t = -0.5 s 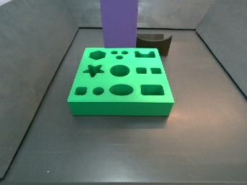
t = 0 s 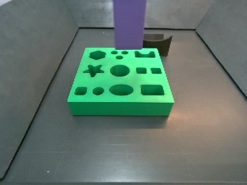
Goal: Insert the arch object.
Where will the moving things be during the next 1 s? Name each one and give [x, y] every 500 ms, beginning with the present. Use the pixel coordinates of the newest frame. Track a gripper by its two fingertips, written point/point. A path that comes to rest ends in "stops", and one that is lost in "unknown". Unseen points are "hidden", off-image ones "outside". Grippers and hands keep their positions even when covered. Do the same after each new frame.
purple arch block: [130, 11] [141, 17] [147, 20]
robot gripper: outside [127, 2]/[155, 2] [135, 7]/[162, 7]

